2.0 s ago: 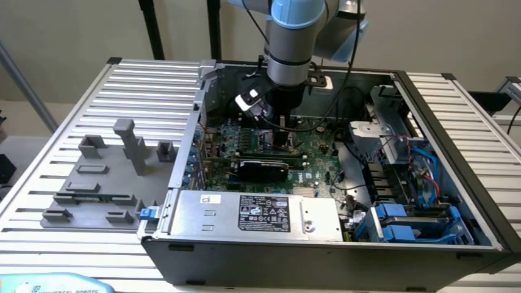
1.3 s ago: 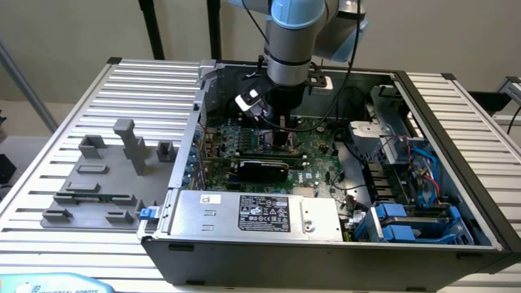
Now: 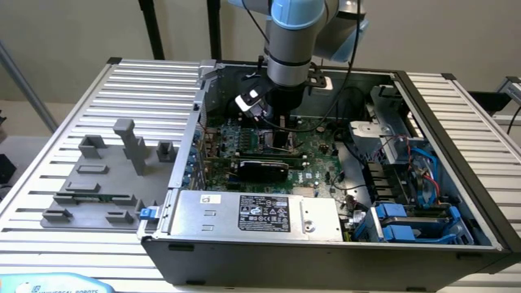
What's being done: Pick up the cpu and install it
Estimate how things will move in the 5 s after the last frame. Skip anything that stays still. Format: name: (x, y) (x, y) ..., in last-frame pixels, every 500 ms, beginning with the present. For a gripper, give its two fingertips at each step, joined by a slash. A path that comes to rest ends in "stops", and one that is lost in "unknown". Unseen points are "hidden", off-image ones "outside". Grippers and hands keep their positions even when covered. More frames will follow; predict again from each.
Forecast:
black cable: (339, 98) (339, 96) (339, 95) (340, 93) (340, 92) (340, 92) (340, 92) (340, 92) (340, 92) (342, 91) (347, 87)
gripper: (276, 151)/(276, 135) (276, 150)/(276, 134) (276, 148)/(276, 131) (277, 145)/(276, 131) (276, 142)/(276, 134) (276, 139)/(276, 138) (276, 138)/(276, 138) (276, 138)/(276, 138) (276, 138)/(276, 138) (277, 138)/(277, 138) (282, 135)/(282, 135)

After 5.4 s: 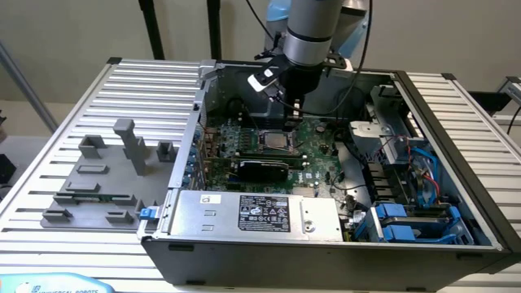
metal CPU socket load plate: (296, 135) (296, 135) (296, 135) (296, 135) (296, 135) (296, 135) (296, 135) (296, 135) (293, 134) (289, 134) (279, 139)
black cable: (352, 85) (360, 83) (368, 82) (376, 82) (383, 83) (391, 83) (388, 85) (385, 87) (379, 87) (371, 88) (364, 86)
gripper: (286, 132)/(286, 132) (293, 129)/(293, 129) (301, 127)/(301, 127) (311, 126)/(311, 126) (320, 126)/(320, 126) (320, 129)/(320, 128) (320, 132)/(320, 131) (316, 131)/(316, 131) (308, 131)/(308, 131) (299, 130)/(299, 130) (290, 130)/(290, 129)

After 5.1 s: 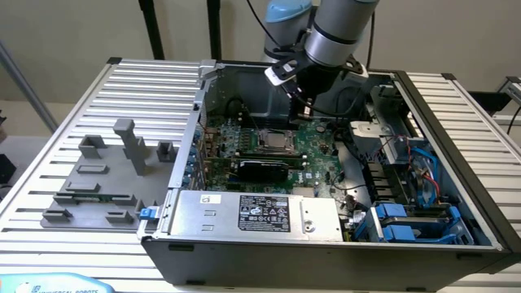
black cable: (362, 86) (354, 86) (347, 86) (342, 87) (339, 90) (339, 92) (338, 94) (337, 96) (336, 98) (331, 94) (326, 91)
gripper: (289, 129)/(289, 129) (279, 129)/(279, 129) (270, 129)/(270, 129) (265, 131)/(265, 131) (263, 134)/(263, 134) (262, 137)/(262, 137) (261, 140)/(261, 139) (260, 142)/(260, 142) (260, 143)/(260, 142) (257, 138)/(257, 138) (252, 133)/(252, 133)

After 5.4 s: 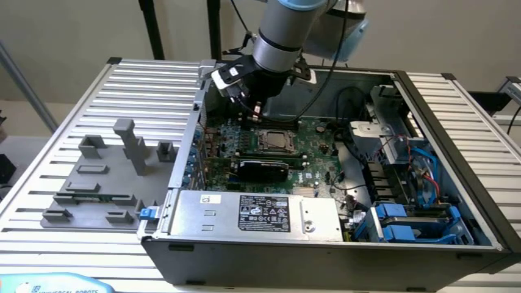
black cable: (322, 88) (319, 86) (317, 86) (316, 85) (315, 85) (314, 84) (312, 84) stops
gripper: (246, 131)/(247, 131) (240, 130)/(240, 129) (239, 129)/(239, 129) (239, 128)/(239, 128) (240, 128)/(240, 127) (239, 127)/(239, 127) (237, 123)/(237, 123) (237, 122)/(237, 122) stops

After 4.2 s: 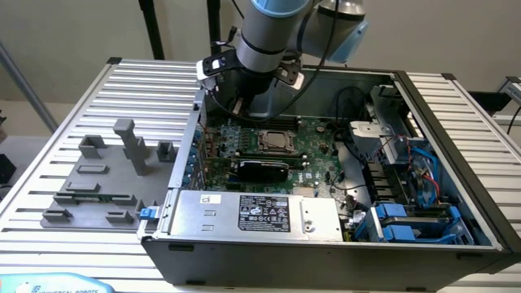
black cable: (309, 83) (309, 84) (309, 84) (308, 85) (308, 85) (309, 85) (311, 87) (314, 88) (317, 89) (332, 93) (337, 98)
gripper: (238, 121)/(238, 121) (237, 119)/(237, 119) (237, 119)/(237, 119) (239, 115)/(239, 114) (240, 111)/(241, 111) (241, 111)/(241, 111) (244, 112)/(245, 112) (250, 113)/(250, 113) stops

